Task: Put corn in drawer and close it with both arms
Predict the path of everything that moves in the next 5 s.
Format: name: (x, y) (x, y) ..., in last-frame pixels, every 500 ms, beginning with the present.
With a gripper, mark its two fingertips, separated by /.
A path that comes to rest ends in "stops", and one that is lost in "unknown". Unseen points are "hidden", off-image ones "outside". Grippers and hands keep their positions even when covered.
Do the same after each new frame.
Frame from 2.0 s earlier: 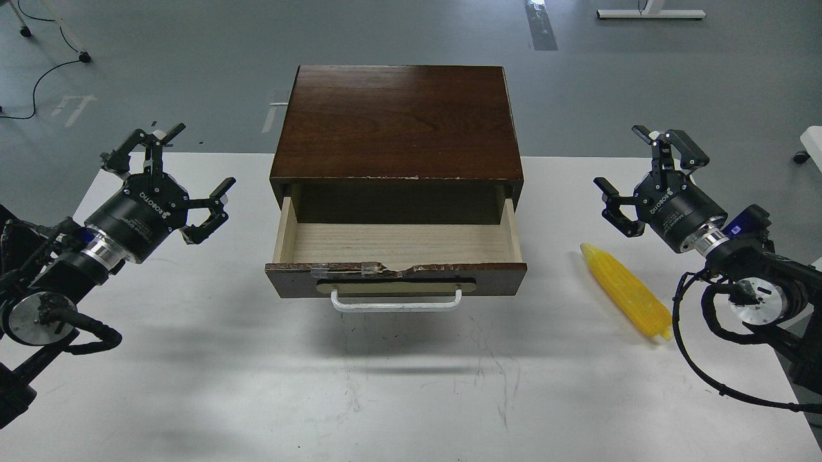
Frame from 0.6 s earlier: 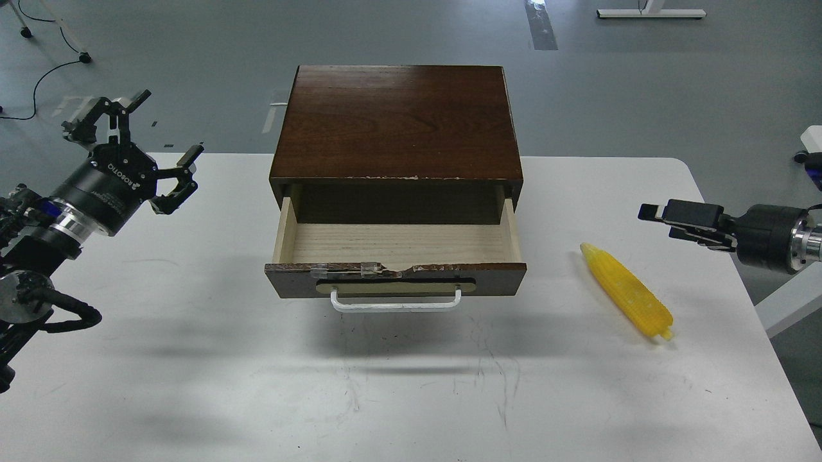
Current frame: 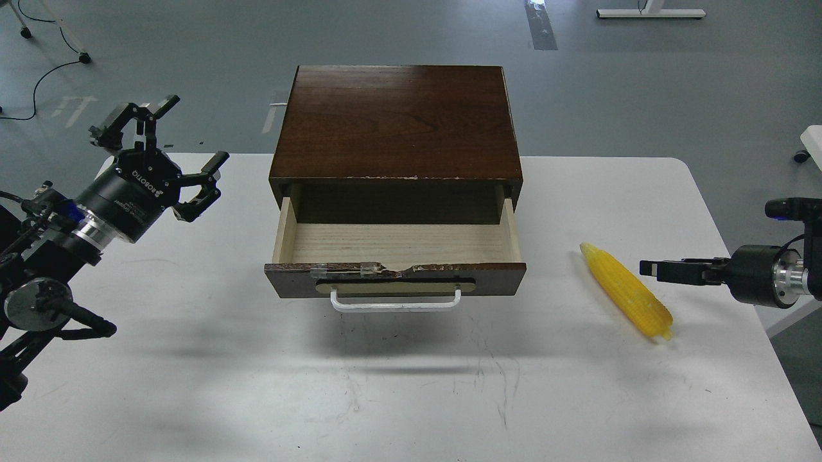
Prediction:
yellow corn cob: (627, 291) (627, 291) (631, 291) (567, 164) (457, 118) (403, 192) (403, 220) (419, 232) (425, 236) stops
robot's left gripper: (167, 92)/(218, 144) (168, 93)/(218, 144) (172, 97)/(221, 148) (171, 98)/(220, 150) (169, 93)/(219, 146) (167, 92)/(218, 144) (167, 93)/(218, 145) (167, 93)/(217, 145) (167, 93)/(217, 145) (161, 86)/(212, 139) outside/(243, 60)
robot's right gripper: (648, 268)/(686, 268) (621, 289)/(655, 288) (630, 299)/(640, 299) (616, 174)/(623, 173) (454, 123)/(462, 117) (426, 206)/(430, 195) (419, 232)/(425, 213) (418, 241)/(431, 201) (414, 121)/(448, 84) (605, 63)/(622, 94) (665, 131)/(642, 180)

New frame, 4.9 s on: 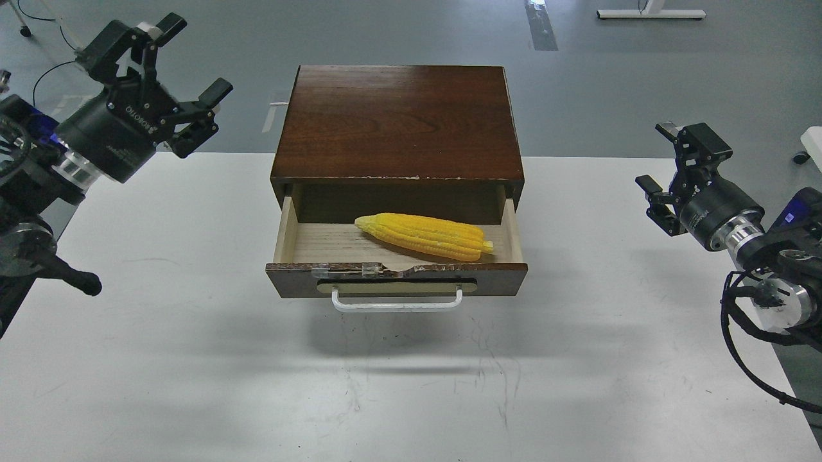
robot's left gripper: (174, 11)/(222, 73) (456, 176)/(439, 158) (481, 387)/(467, 355) (464, 373)/(464, 373) (433, 329)/(433, 329) (419, 318)/(419, 318) (417, 317)/(417, 317) (415, 307)/(415, 307) (411, 293)/(411, 293) (410, 306)/(410, 306) (407, 300)/(407, 300)
robot's right gripper: (664, 127)/(644, 176) (653, 153)/(631, 199) (652, 166)/(632, 212) (648, 174)/(630, 219) (647, 181)/(629, 227) (645, 187)/(628, 232) (645, 188)/(628, 233) (640, 196)/(624, 241) stops

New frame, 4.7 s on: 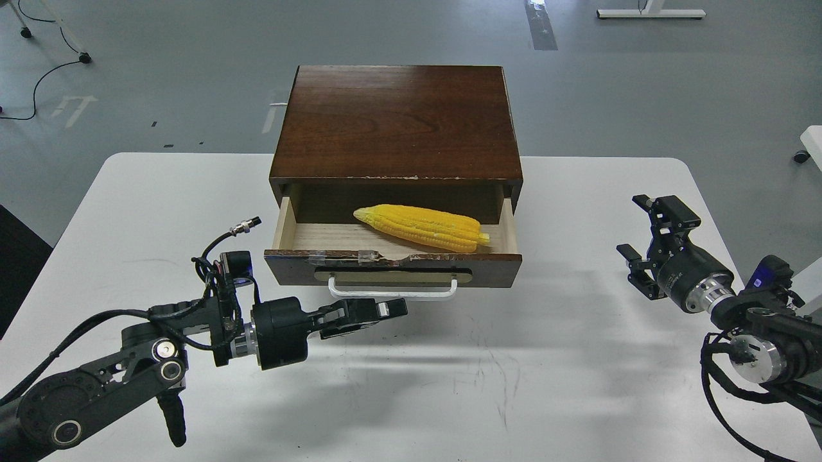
yellow corn cob: (423, 227) (422, 218) (422, 210) (421, 200) (421, 190) (421, 180) hidden hidden hidden hidden hidden
wooden drawer with white handle: (393, 235) (393, 227) (393, 218) (393, 210) (394, 200) (394, 191) (394, 184) stops
robot's left gripper: (408, 302)/(408, 302) (407, 297)/(407, 297) (395, 278)/(395, 278) (386, 262)/(386, 262) (386, 255)/(386, 255) (385, 245)/(385, 245) (382, 234)/(382, 234) (377, 219)/(377, 219) (396, 259)/(392, 266) (253, 77)/(298, 134) outside/(157, 49)
robot's right gripper: (641, 200)/(625, 245) (640, 202)/(624, 247) (638, 209)/(623, 253) (638, 212)/(622, 256) (637, 215)/(622, 259) (637, 220)/(622, 264) (638, 223)/(623, 267) (639, 226)/(624, 270) (644, 215)/(627, 259) (654, 179)/(631, 224) (688, 108)/(651, 155)

